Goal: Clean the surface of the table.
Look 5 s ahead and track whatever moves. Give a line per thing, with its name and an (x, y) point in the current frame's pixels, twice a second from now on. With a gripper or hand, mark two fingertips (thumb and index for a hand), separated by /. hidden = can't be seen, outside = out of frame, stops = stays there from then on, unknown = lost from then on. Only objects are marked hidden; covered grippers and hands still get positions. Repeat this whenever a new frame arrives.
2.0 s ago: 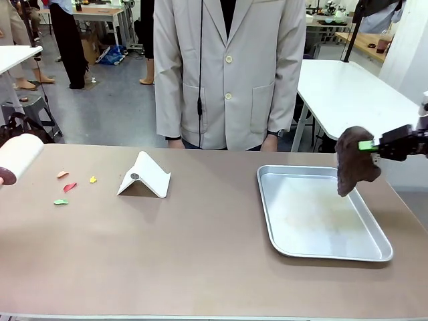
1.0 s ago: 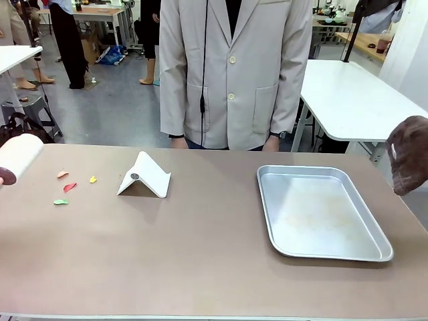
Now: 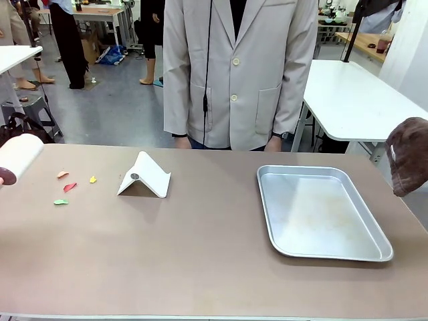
pink lint roller with black grip: (12, 159) (12, 159) (14, 172) (14, 175) (18, 174) (20, 176) (22, 175) (28, 174) (43, 172) (59, 171) (75, 169)
orange paper scrap: (63, 175) (63, 175) (63, 175) (63, 175) (63, 175) (63, 175) (63, 175) (63, 175) hidden (75, 162) (97, 162)
red paper scrap: (70, 187) (70, 187) (70, 187) (70, 187) (70, 187) (70, 187) (70, 187) (70, 187) hidden hidden (107, 172)
hand on the left: (191, 152)/(185, 160) (193, 150)/(187, 159) (196, 150)/(191, 159) (200, 150)/(195, 159) (203, 151)/(198, 160) (194, 151)/(188, 160) (183, 153)/(178, 161) (174, 153)/(168, 161) (173, 154)/(168, 162) (177, 155)/(171, 163) (184, 156)/(178, 164)
hand on the right: (265, 154)/(270, 162) (265, 154)/(271, 162) (269, 155)/(274, 163) (275, 156)/(280, 164) (280, 158)/(284, 166) (271, 158)/(275, 166) (259, 156)/(264, 164) (250, 156)/(255, 164) (251, 155)/(255, 163) (255, 156)/(260, 164) (263, 157)/(267, 165)
robot's left gripper: outside outside outside outside outside outside outside (2, 163)/outside (16, 162)/(13, 167) (38, 161)/(35, 167) (59, 162)/(56, 167)

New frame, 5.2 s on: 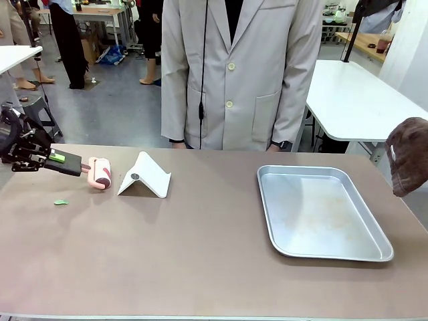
pink lint roller with black grip: (82, 168) (65, 155) (33, 156) (8, 183) (8, 190) (14, 193) (19, 198) (23, 198) (37, 195) (39, 181) (32, 160)
orange paper scrap: (108, 162) (97, 147) (67, 145) (34, 168) (34, 176) (44, 181) (51, 189) hidden hidden hidden hidden
red paper scrap: (107, 172) (91, 159) (53, 160) (14, 185) (18, 191) (31, 194) (40, 201) (50, 201) hidden hidden hidden
yellow paper scrap: hidden hidden hidden hidden hidden hidden hidden hidden (78, 193) (74, 181) (67, 161)
robot's left gripper: (64, 162)/(60, 167) (51, 154)/(49, 159) outside outside outside outside outside outside (10, 188)/(7, 194) (31, 186)/(29, 191) (21, 165)/(21, 170)

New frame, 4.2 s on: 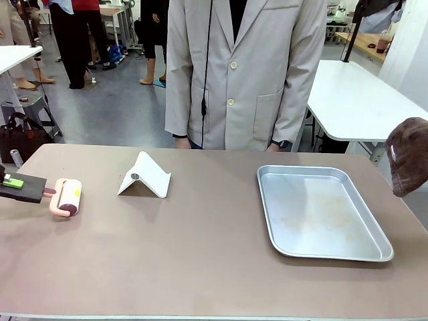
pink lint roller with black grip: (44, 193) (36, 173) (29, 152) (20, 144) (10, 143) (0, 143) (1, 143) (6, 147) (13, 152) (56, 144) (107, 133)
brown cloth: (414, 154) (414, 154) (414, 154) (414, 154) (414, 154) (414, 154) (414, 154) (403, 150) (389, 145) (325, 150) (250, 157)
orange paper scrap: hidden hidden (39, 125) hidden hidden hidden hidden hidden hidden hidden (140, 120)
yellow paper scrap: (78, 193) (71, 173) (64, 153) hidden hidden hidden hidden hidden (38, 152) hidden hidden
robot's left gripper: (20, 187)/(18, 193) (32, 183)/(30, 188) (1, 146)/(2, 152) outside outside outside outside outside outside (11, 118)/(12, 127) (85, 115)/(83, 122)
robot's right gripper: outside outside outside outside outside outside outside outside (410, 133)/(413, 130) (319, 128)/(321, 126) (242, 143)/(243, 141)

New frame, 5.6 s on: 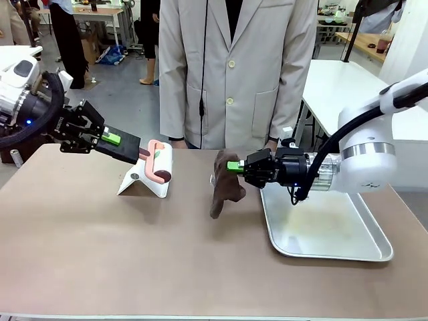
pink lint roller with black grip: (138, 154) (137, 151) (144, 162) (151, 164) (153, 162) (152, 165) (152, 167) stops
brown cloth: (226, 182) (227, 179) (220, 193) (218, 195) (221, 193) (222, 194) (223, 194) (223, 194) (225, 193) (225, 195) (221, 197)
orange paper scrap: (158, 145) (158, 142) (162, 155) (165, 157) (167, 156) (166, 160) (167, 163) stops
green paper scrap: (156, 154) (156, 151) (160, 164) (163, 164) (165, 162) (163, 167) (164, 169) stops
robot's left gripper: (120, 142)/(116, 149) (119, 140)/(116, 146) (131, 149)/(126, 153) (143, 146)/(136, 149) (145, 144)/(141, 146) (146, 148)/(139, 150) (146, 150)/(139, 152) (146, 151)/(139, 153) (144, 151)/(138, 154) (140, 153)/(135, 157) (138, 154)/(133, 158)
robot's right gripper: (227, 169)/(227, 167) (228, 166)/(228, 164) (220, 182)/(220, 180) (218, 183)/(218, 181) (221, 182)/(221, 180) (222, 182)/(222, 180) (222, 182)/(222, 179) (222, 181)/(223, 179) (225, 181)/(225, 179) (224, 182)/(224, 180) (221, 184)/(221, 182)

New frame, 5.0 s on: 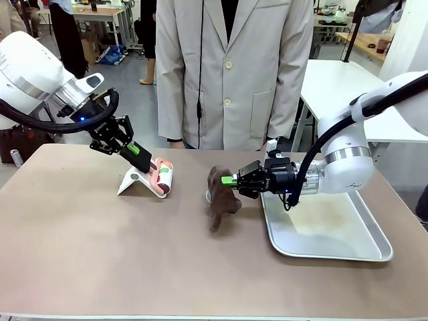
brown cloth: (221, 197) (223, 201) (222, 206) (230, 206) (246, 196) (247, 194) (243, 197) stops
robot's left gripper: (138, 154)/(133, 158) (140, 151)/(129, 160) (138, 149)/(122, 161) (131, 135)/(110, 151) (113, 121)/(93, 141) (99, 115)/(81, 137) (90, 124)/(76, 149) (8, 133)/(17, 170) outside outside outside
robot's right gripper: (221, 184)/(221, 182) (226, 194)/(224, 179) (230, 198)/(226, 179) (236, 198)/(226, 182) (246, 181)/(229, 171) (249, 163)/(233, 154) (254, 182)/(245, 167) (298, 174)/(307, 143) (354, 173)/(367, 141) (362, 183)/(373, 151) (362, 183)/(373, 151)

